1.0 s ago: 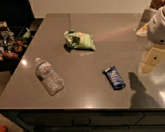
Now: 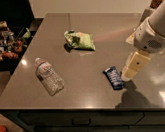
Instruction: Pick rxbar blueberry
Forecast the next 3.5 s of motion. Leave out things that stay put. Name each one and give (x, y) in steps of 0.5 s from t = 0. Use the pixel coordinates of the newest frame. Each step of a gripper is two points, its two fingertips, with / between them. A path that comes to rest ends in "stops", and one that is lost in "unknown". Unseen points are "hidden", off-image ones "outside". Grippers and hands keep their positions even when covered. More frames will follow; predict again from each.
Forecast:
robot gripper: (125, 80)/(127, 41) (117, 83)/(123, 48) (109, 86)/(119, 55) (107, 89)/(118, 62) (107, 86)/(117, 69) (109, 82)/(116, 74) (110, 81)/(116, 75) (110, 81)/(116, 75)

